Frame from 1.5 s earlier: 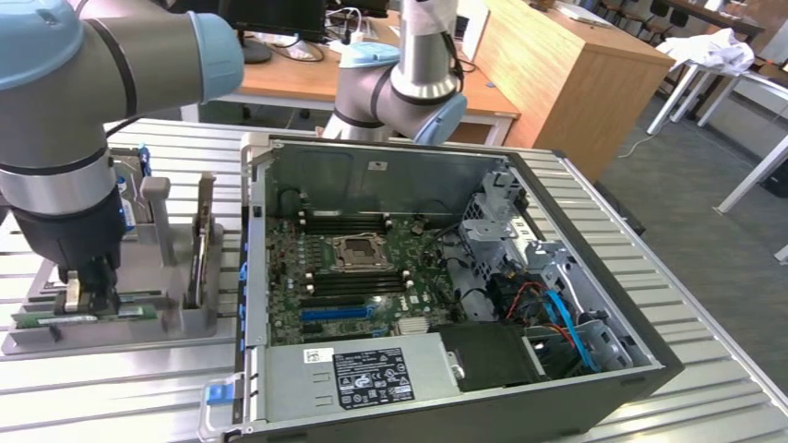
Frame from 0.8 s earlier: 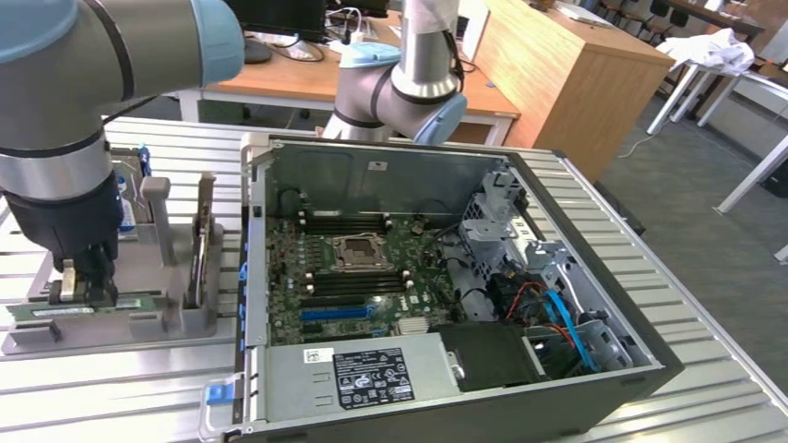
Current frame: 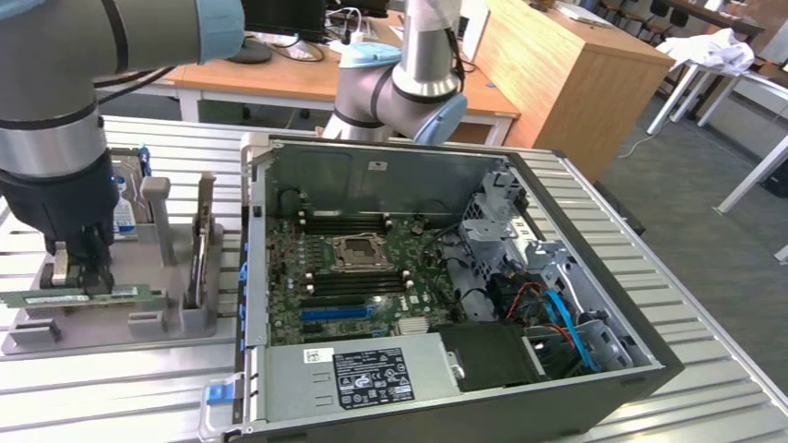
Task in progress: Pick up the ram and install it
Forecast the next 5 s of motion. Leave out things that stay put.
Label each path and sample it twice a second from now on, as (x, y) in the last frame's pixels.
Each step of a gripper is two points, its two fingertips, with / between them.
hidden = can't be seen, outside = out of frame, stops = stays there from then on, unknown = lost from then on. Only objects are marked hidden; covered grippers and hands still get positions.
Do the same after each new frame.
green RAM stick: (76, 297) (73, 287) (69, 277) (66, 267) (62, 257) (58, 246) (55, 235) (51, 225) (47, 215) (44, 205) (40, 198)
gripper: (100, 291)/(100, 292) (97, 283)/(97, 284) (94, 273)/(93, 274) (90, 262)/(90, 263) (87, 253)/(87, 254) (83, 242)/(83, 243) (79, 230)/(78, 231) (75, 219)/(74, 220) (71, 209)/(71, 210) (68, 199)/(67, 200) (65, 190)/(64, 191)

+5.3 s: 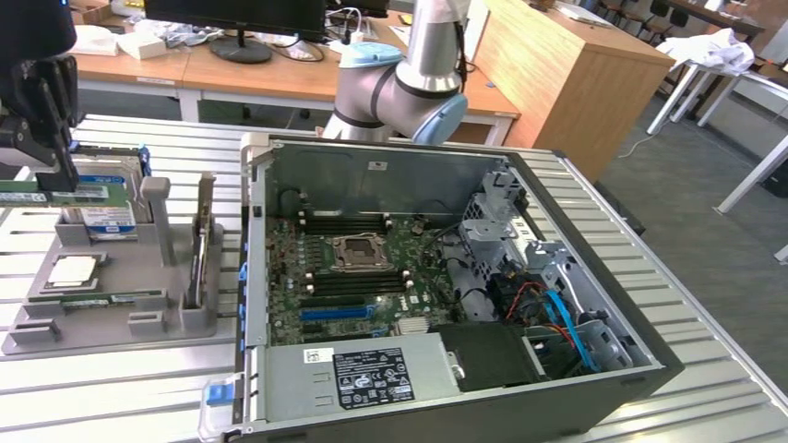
green RAM stick: (38, 193) (38, 193) (43, 193) (52, 193) (62, 194) (74, 194) (84, 194) (97, 194) (112, 194) (127, 195) (141, 196)
gripper: (64, 186)/(63, 187) (63, 186)/(63, 187) (67, 186)/(66, 187) (77, 186)/(76, 187) (87, 187)/(87, 188) (100, 187)/(100, 188) (115, 187)/(114, 188) (129, 188)/(129, 189) (143, 188)/(143, 189) (157, 189)/(157, 190) (171, 189)/(171, 190)

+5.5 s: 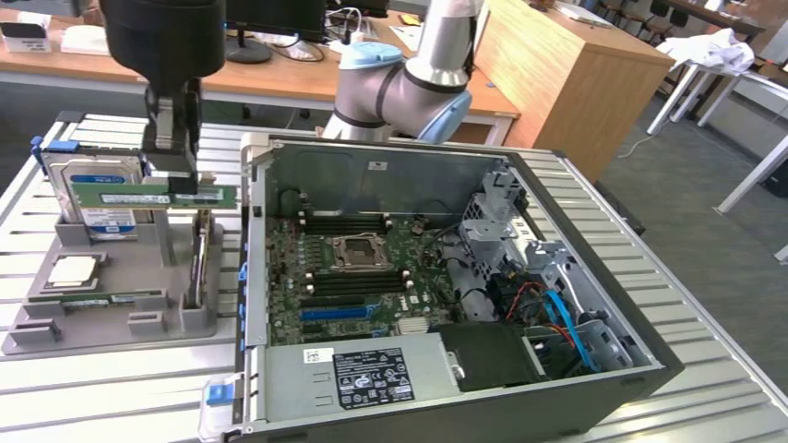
green RAM stick: (155, 196) (170, 197) (185, 197) (199, 197) (213, 197) (228, 198) (242, 198) (255, 198) (267, 198) (280, 199) (292, 199)
gripper: (185, 189)/(185, 190) (199, 190)/(199, 191) (214, 190)/(214, 191) (227, 191)/(227, 192) (241, 191)/(241, 192) (254, 191)/(254, 192) (267, 192)/(267, 193) (280, 192)/(280, 193) (292, 192)/(292, 193) (304, 193)/(304, 194) (316, 193)/(316, 194)

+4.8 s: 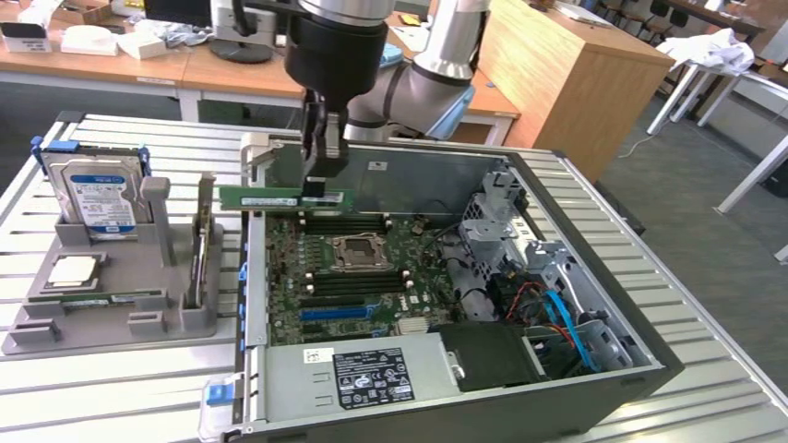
green RAM stick: (287, 199) (299, 199) (311, 199) (321, 200) (330, 201) (340, 201) (350, 201) (360, 202) (370, 202) (379, 202) (386, 202)
gripper: (312, 193)/(312, 194) (323, 193)/(323, 194) (334, 194)/(334, 194) (345, 194)/(345, 195) (355, 194)/(355, 195) (365, 194)/(365, 195) (375, 195)/(375, 196) (385, 195)/(385, 196) (393, 195)/(394, 196) (401, 196)/(401, 197) (409, 196)/(409, 197)

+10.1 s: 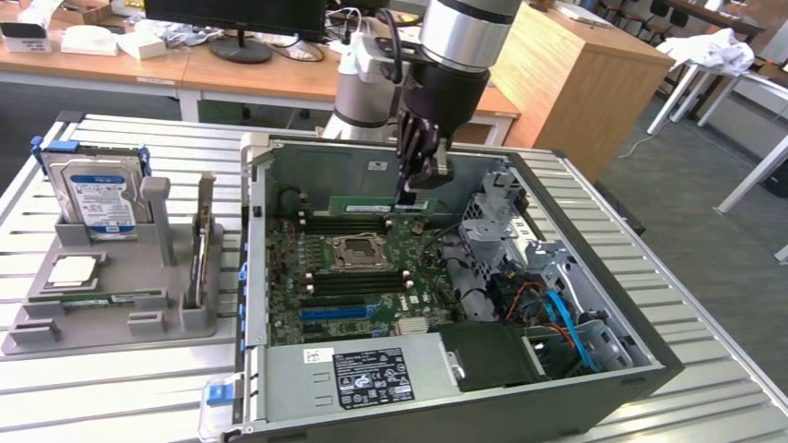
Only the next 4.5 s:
green RAM stick: (383, 207) (382, 210) (381, 213) (380, 216) (379, 220) (378, 222) stops
gripper: (402, 202)/(403, 202) (401, 206)/(402, 206) (400, 209)/(400, 210) (399, 213)/(400, 213) (398, 216)/(399, 217) (398, 219)/(398, 220) stops

